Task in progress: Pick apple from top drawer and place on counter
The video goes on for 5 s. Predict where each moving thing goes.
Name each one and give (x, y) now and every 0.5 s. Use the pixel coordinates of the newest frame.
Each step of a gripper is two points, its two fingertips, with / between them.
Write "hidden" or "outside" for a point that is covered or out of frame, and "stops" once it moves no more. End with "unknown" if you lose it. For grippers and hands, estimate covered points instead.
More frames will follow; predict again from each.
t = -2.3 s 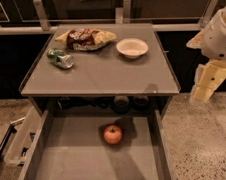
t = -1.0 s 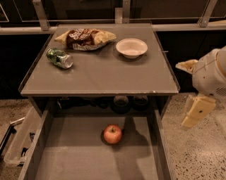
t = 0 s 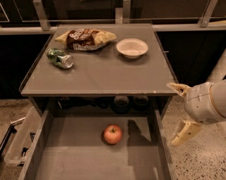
robot gripper: (167, 85)/(171, 145) (151, 100)/(152, 157) (136, 115)/(133, 169) (134, 114)/(130, 167) (130, 113)/(124, 161) (127, 112)/(118, 157) (124, 113)/(114, 155) (120, 115)/(111, 153) (116, 118)/(108, 150) (115, 120)/(108, 148) (115, 121)/(109, 145)

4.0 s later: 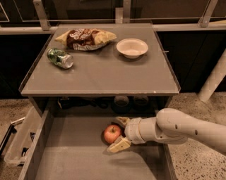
red apple: (113, 134) (114, 134) (114, 134) (116, 133) (121, 127) (128, 109) (132, 97) (135, 87) (135, 77) (138, 67) (141, 62)
robot gripper: (116, 118)/(108, 150) (115, 120)/(108, 148) (115, 121)/(109, 145) (115, 121)/(110, 142) (120, 115)/(115, 137) (126, 96)/(122, 120) (130, 84)/(126, 108) (134, 75)/(129, 98) (134, 65)/(128, 88) (138, 56)/(131, 76) (142, 51)/(133, 68)

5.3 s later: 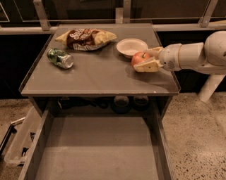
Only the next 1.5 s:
robot gripper: (143, 51)/(134, 67) (143, 51)/(134, 67) (143, 51)/(134, 67) (151, 46)/(135, 74)

